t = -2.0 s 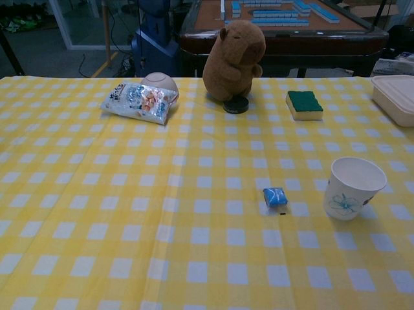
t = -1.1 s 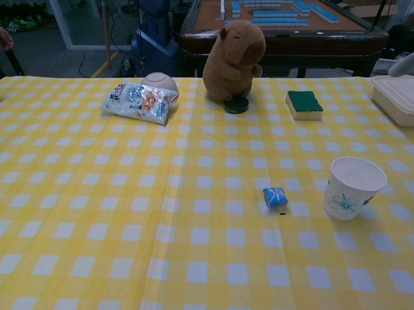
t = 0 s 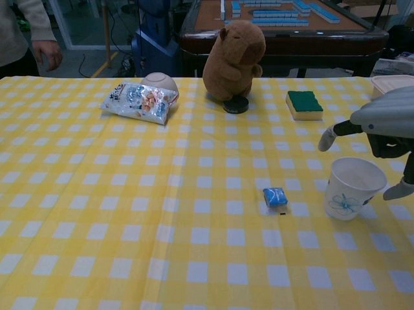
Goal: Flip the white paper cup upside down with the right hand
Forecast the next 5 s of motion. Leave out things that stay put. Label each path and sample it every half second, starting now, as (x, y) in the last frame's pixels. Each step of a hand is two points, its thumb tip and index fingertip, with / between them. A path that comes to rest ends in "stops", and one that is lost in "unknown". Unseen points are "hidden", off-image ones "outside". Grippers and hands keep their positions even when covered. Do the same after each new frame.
white paper cup: (353, 188) (353, 189) (352, 185) (339, 163) (350, 157) (350, 166) (341, 179) (328, 171) (323, 169) stops
right robot hand: (384, 197)/(322, 149) (377, 198)/(330, 162) (373, 194)/(338, 164) (366, 169)/(340, 138) (382, 163)/(353, 133) (385, 170)/(349, 138) (386, 176)/(334, 128) (394, 176)/(341, 119) (394, 166)/(339, 110) (378, 158)/(324, 113) (354, 178)/(307, 140)

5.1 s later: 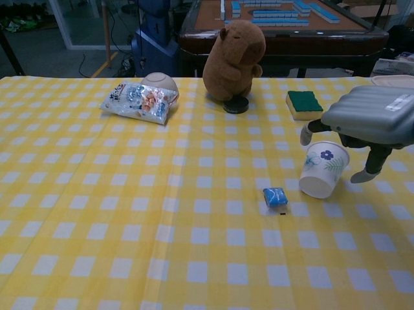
white paper cup: (324, 169) (324, 169) (328, 171) (327, 159) (311, 143) (304, 144) (304, 159) (294, 171) (288, 178) (278, 188) (277, 186)
right robot hand: (351, 180)/(305, 144) (341, 185)/(304, 157) (340, 189)/(311, 165) (337, 177)/(312, 150) (324, 161)/(301, 128) (326, 154)/(302, 118) (331, 164)/(306, 130) (319, 173)/(295, 142) (310, 179)/(288, 149) (299, 187)/(267, 160) (320, 190)/(276, 135)

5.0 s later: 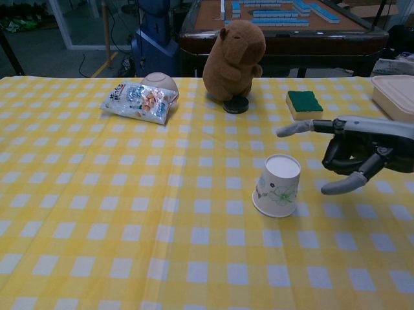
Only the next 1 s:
right robot hand: (322, 190)/(277, 134) (386, 182)/(339, 107) outside

